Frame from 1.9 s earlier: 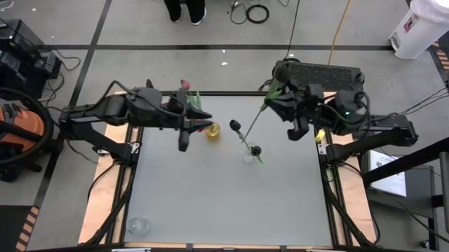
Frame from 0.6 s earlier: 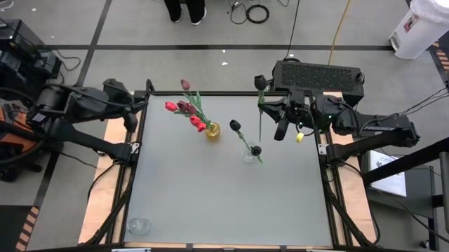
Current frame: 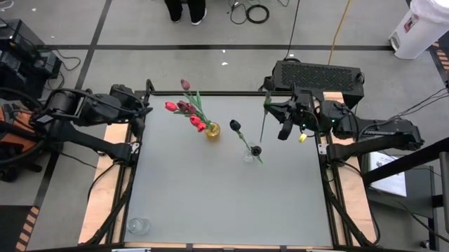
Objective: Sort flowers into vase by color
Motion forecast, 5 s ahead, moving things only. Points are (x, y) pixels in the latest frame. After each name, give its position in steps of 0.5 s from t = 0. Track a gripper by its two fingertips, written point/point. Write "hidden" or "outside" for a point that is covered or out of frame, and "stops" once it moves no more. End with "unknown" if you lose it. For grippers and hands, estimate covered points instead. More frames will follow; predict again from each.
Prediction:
black tulip with green stem: (266, 106) (262, 110) (257, 114) (251, 117) (250, 119) (248, 123) (245, 129) (243, 132) stops
robot's left gripper: (150, 105)/(153, 109) (150, 105)/(153, 109) (150, 105)/(153, 109) (150, 105)/(153, 109) (150, 105)/(153, 109) (150, 105)/(153, 109) (150, 104)/(153, 108) (149, 103)/(152, 108) (131, 93)/(135, 97) (112, 90)/(116, 93) (132, 106)/(135, 109)
robot's right gripper: (264, 105)/(264, 105) (263, 109)/(263, 109) (256, 113)/(256, 113) (250, 116)/(250, 116) (248, 117)/(248, 117) (247, 120)/(249, 118) (246, 126)/(249, 120) (254, 122)/(256, 114) (285, 111)/(287, 103) (311, 109)/(312, 101) (309, 119)/(310, 112)

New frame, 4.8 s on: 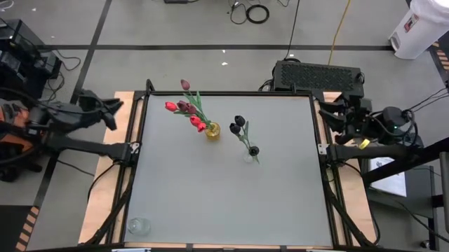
robot's left gripper: (121, 99)/(124, 102) (148, 117)/(151, 120) (155, 121)/(157, 123) (160, 128)/(163, 130) (163, 133)/(166, 135) stops
robot's right gripper: (317, 111)/(317, 103) (303, 125)/(305, 118) (294, 128)/(295, 121) (286, 134)/(286, 128) (282, 138)/(283, 132) stops

